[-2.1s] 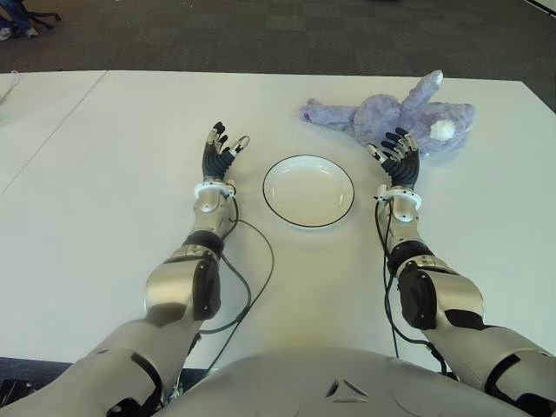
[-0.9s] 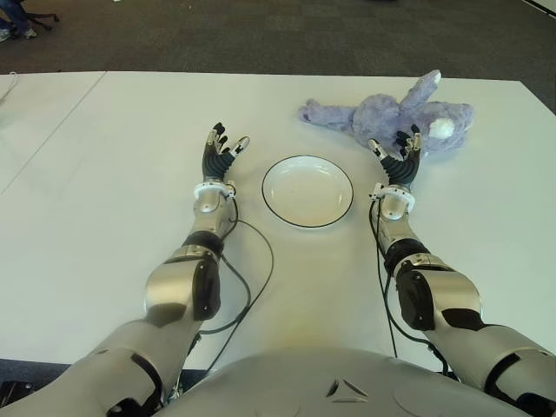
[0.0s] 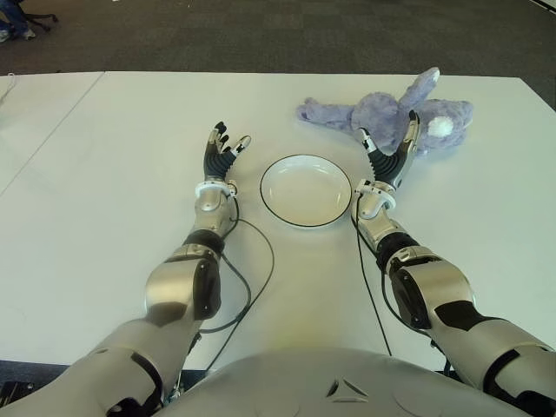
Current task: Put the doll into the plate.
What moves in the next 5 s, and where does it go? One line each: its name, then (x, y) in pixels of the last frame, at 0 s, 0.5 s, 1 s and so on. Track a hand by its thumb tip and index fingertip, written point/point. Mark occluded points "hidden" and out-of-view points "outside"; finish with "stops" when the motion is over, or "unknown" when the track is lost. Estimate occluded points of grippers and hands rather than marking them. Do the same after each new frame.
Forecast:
purple plush bunny: (399, 118) (400, 118) (405, 116) (411, 115) (415, 114) stops
right robot hand: (361, 129)/(412, 111) (362, 126)/(412, 109) (381, 116)/(429, 98) (415, 99)/(467, 79) (432, 107)/(481, 89) (441, 115)/(490, 96) (448, 120)/(498, 99) (455, 124)/(506, 102) (463, 125)/(513, 102) (467, 125)/(513, 101) (470, 120)/(508, 97)

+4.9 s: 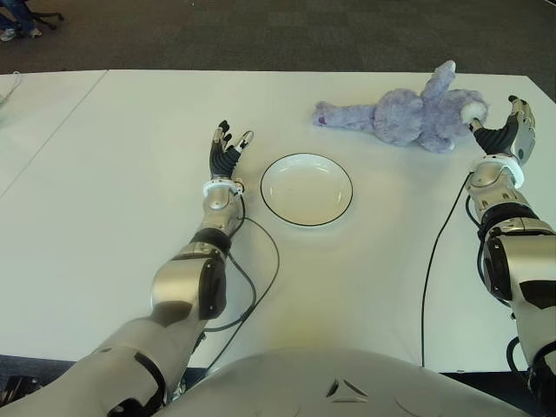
purple plush bunny: (416, 114) (416, 114) (415, 114) (409, 113) (405, 113) (402, 112) stops
right robot hand: (472, 120)/(511, 96) (460, 123)/(486, 100) (453, 127)/(476, 103) (446, 128)/(465, 105) (444, 129)/(459, 108) (446, 129)/(456, 111) (451, 128)/(453, 116) (452, 128)/(449, 121) (454, 129)/(451, 122) (453, 129)/(451, 118) (451, 130)/(451, 115)

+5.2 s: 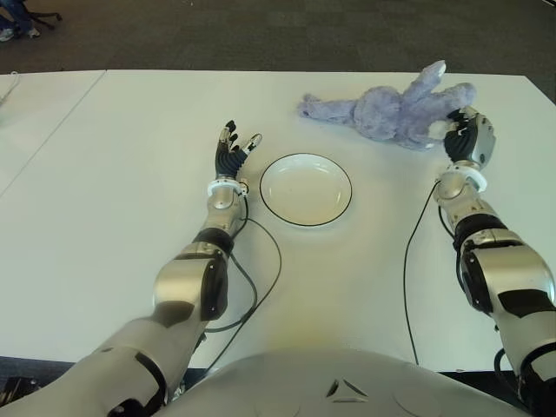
purple plush bunny: (398, 111) (388, 117) (382, 124) (383, 124) (383, 124) (384, 124) (384, 124) (385, 123) (385, 122) (384, 121) (381, 119)
right robot hand: (451, 130)/(451, 114) (420, 166)/(416, 148) (416, 198)/(422, 162) (427, 197)/(434, 165) (429, 194)/(435, 166) (422, 184)/(435, 158) (420, 170)/(438, 144) (418, 156)/(441, 130) (416, 142)/(445, 116) (419, 130)/(450, 107) (435, 97)/(474, 65)

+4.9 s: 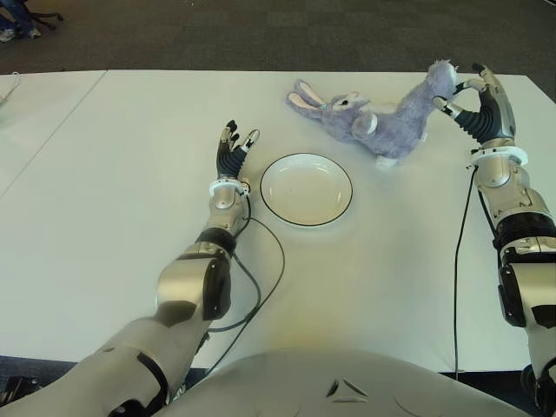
right robot hand: (434, 98)/(473, 65) (440, 93)/(475, 62) (448, 90)/(484, 57) (459, 85)/(496, 50) (470, 69)/(512, 31) (452, 53)/(501, 11) (410, 41)/(458, 3) (383, 55)/(423, 19) (362, 76)/(393, 42) (372, 99)/(399, 69) (388, 118)/(413, 88)

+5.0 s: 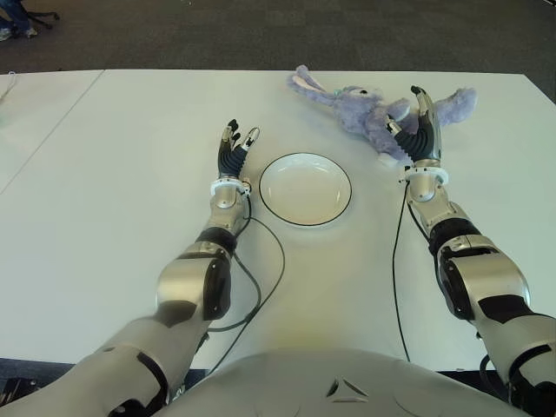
purple plush bunny: (387, 117) (396, 111) (405, 106) (410, 103) (417, 101) (422, 101) (409, 103) (376, 107) (356, 109) (357, 106) (366, 102)
right robot hand: (388, 118)/(413, 88) (403, 129)/(427, 101) (410, 133)/(440, 111) (414, 136)/(445, 116) (417, 139)/(450, 121) (419, 142)/(452, 126) (409, 142)/(437, 130) (385, 143)/(407, 131) (369, 143)/(390, 131) (367, 141)/(389, 130) (371, 139)/(394, 129)

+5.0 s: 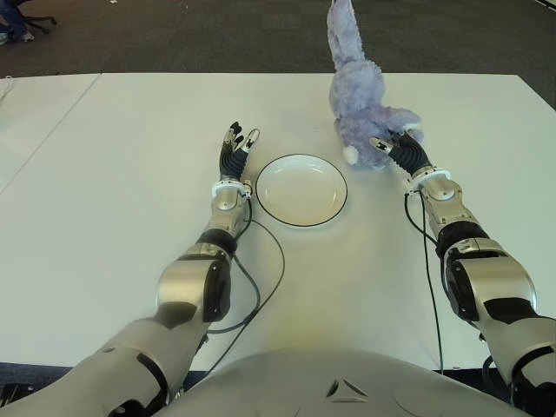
purple plush bunny: (366, 102) (374, 103) (383, 104) (392, 105) (427, 105) (422, 111) (381, 124) (349, 135) (342, 144) stops
right robot hand: (371, 139)/(394, 129) (381, 142)/(400, 129) (390, 146)/(406, 129) (400, 149)/(412, 129) (426, 164)/(436, 137) (448, 168)/(451, 140) (455, 158)/(456, 128) (456, 154)/(458, 122) (455, 161)/(455, 129) (443, 160)/(440, 133) (429, 151)/(424, 137)

